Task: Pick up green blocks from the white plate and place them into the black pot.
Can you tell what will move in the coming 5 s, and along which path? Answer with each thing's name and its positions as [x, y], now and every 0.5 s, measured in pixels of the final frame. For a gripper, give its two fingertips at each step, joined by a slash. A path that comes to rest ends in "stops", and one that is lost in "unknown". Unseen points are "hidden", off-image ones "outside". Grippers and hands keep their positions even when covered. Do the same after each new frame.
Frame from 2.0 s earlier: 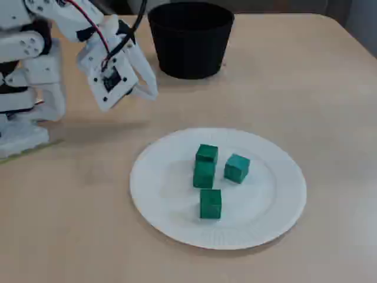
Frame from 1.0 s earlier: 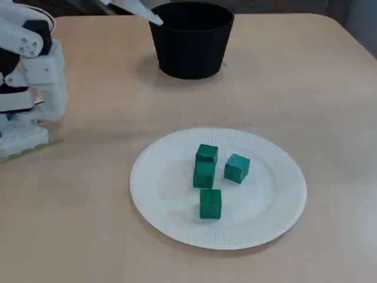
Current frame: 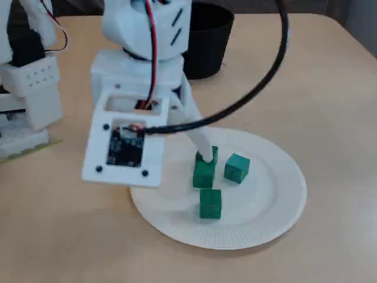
gripper: [131, 158]/[202, 167] [152, 181]/[223, 195] [171, 192]/[238, 206] [187, 205]/[245, 216] [199, 199]/[215, 201] outside outside [184, 13]/outside [192, 36]/[192, 35] [172, 120]/[216, 116] [162, 158]/[218, 166]

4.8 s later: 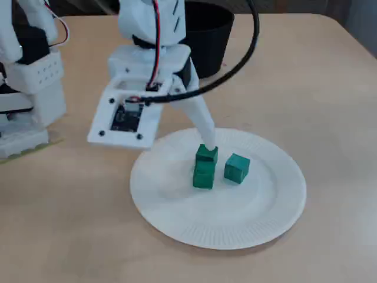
green block: [204, 175] [204, 175] hidden hidden [227, 113] hidden hidden hidden hidden hidden hidden
gripper: [158, 148]/[213, 153] [162, 168]/[214, 179] [163, 162]/[208, 171] [173, 172]/[195, 177] [207, 155]/[223, 156] outside outside [190, 11]/outside [210, 24]/[210, 24] [184, 96]/[184, 96] [205, 101]/[205, 101]

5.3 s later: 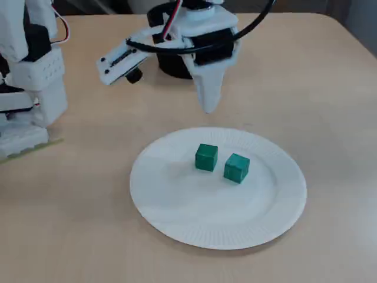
green block: [237, 169] [237, 169] [237, 169] [237, 169] [237, 169] [232, 167] [225, 165] [223, 165] [213, 163] stops
green block: [206, 157] [206, 157] [206, 157] [206, 157] [206, 157] [206, 157] [206, 157] [197, 155] [193, 153] stops
gripper: [206, 115]/[206, 115] [198, 134]/[201, 145] [242, 152]/[247, 154] [213, 146]/[250, 159] [210, 150]/[250, 164] [206, 154]/[243, 167] [216, 164]/[231, 170] [212, 162]/[235, 171] [195, 143]/[238, 157] [163, 149]/[208, 164] [188, 158]/[233, 165]

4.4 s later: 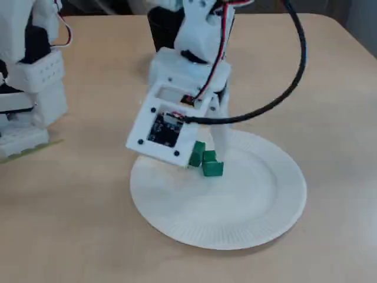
green block: [213, 163] [213, 163] [213, 163] [213, 163] [203, 165] hidden hidden [178, 11] hidden hidden hidden
gripper: [166, 144]/[211, 161] [184, 158]/[229, 166] [189, 157]/[233, 160] [186, 154]/[225, 156] [180, 164]/[193, 166] [221, 157]/[237, 157] outside [176, 11]/[183, 4] [185, 19]/outside [203, 76]/[203, 76] [158, 116]/[211, 128]

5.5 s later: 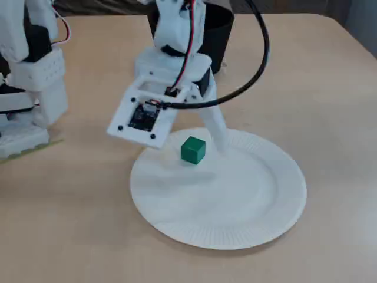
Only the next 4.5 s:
green block: [193, 150] [193, 150] [199, 153] [229, 92] [267, 1] hidden hidden hidden hidden hidden
gripper: [159, 138]/[211, 156] [170, 143]/[213, 160] [187, 154]/[201, 160] [238, 122]/[252, 124] outside [199, 8]/outside outside [179, 41]/[179, 41] [159, 91]/[159, 91] [155, 98]/[155, 98]

